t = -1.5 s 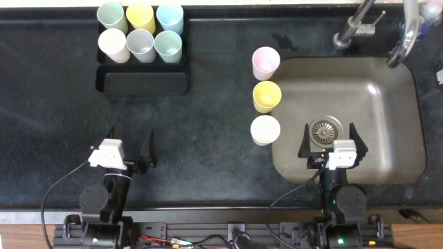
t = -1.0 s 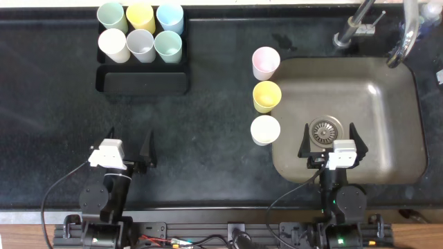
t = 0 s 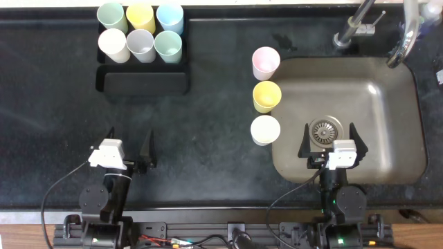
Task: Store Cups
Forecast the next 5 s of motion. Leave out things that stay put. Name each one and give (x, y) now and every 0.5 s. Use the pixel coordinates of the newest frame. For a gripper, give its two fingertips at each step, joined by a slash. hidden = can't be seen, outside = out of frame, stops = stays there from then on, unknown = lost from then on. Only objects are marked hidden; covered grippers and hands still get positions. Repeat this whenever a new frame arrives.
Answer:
pink cup: (266, 63) (266, 63) (266, 63) (266, 63) (266, 63) (266, 63) (242, 45) (202, 14) (135, 17) (104, 57) (96, 73)
left gripper: (113, 127)/(152, 129) (116, 77)/(158, 78) (118, 27)/(163, 27) (190, 31)/(227, 31) (237, 50)/(263, 51) (246, 60)/(259, 60) (225, 47)/(232, 47) (183, 18)/(190, 18) (118, 22)/(125, 22) (91, 60)/(97, 59) (84, 75)/(90, 74)

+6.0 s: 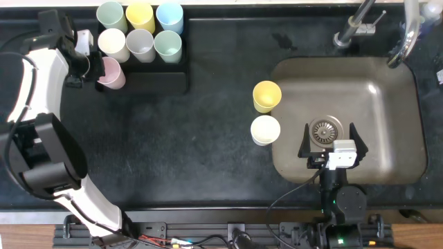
yellow cup: (267, 97) (267, 97) (267, 97) (267, 97) (267, 97) (268, 100) (254, 79) (158, 60) (141, 69) (139, 72) (137, 71)
left gripper: (98, 75)/(104, 73) (144, 77)/(159, 77) (190, 79)/(214, 80) (233, 86)/(264, 89) (242, 94)/(270, 97) (251, 98)/(258, 99) (237, 78)/(243, 80) (143, 63)/(149, 62) (126, 72)/(132, 72) stops

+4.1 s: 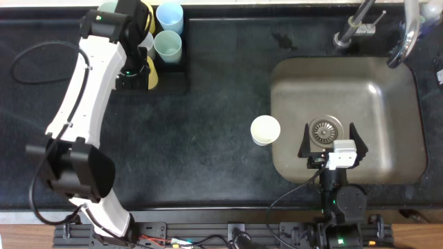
left gripper: (127, 75)/(132, 75) (125, 74)/(130, 74) (123, 73)/(128, 73) (123, 75)/(128, 74) (123, 76)/(129, 76) (122, 77)/(132, 76) (113, 73)/(136, 72) (81, 59)/(121, 58) (56, 77)/(107, 81) (100, 117)/(144, 127) (113, 122)/(154, 129)

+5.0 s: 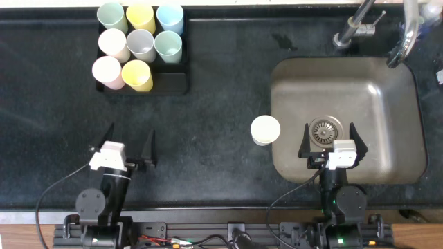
right gripper: (307, 123)/(352, 122) (307, 123)/(352, 122) (307, 123)/(352, 122) (307, 124)/(351, 124) (297, 124)/(343, 124) (287, 123)/(335, 124) (269, 129)/(308, 126) (269, 128)/(304, 125) (269, 124)/(302, 123) (266, 126)/(293, 123) (270, 124)/(285, 122)

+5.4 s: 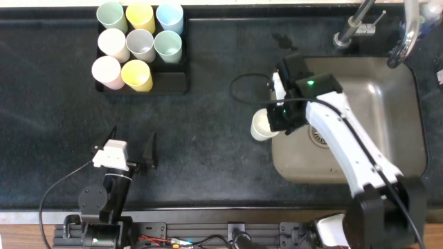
white cup: (267, 124) (246, 68) (192, 56) (191, 66) (176, 70) (173, 71) (174, 75) (174, 76) (173, 75) stops
right gripper: (273, 123)/(280, 122) (262, 74)/(269, 73) (206, 59)/(212, 59) (201, 66)/(208, 66) (187, 70)/(192, 69) (183, 71)/(189, 70) (184, 76)/(190, 75) (184, 77)/(190, 76) (180, 76)/(194, 74) (191, 64)/(219, 63) (245, 76)/(284, 75)

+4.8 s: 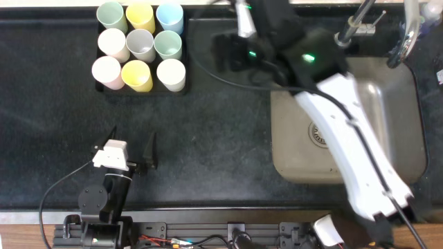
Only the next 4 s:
right gripper: (216, 55)/(251, 55) (288, 107)/(334, 105) (287, 136)/(330, 125) (289, 124)/(331, 118) (302, 122)/(344, 122) stops

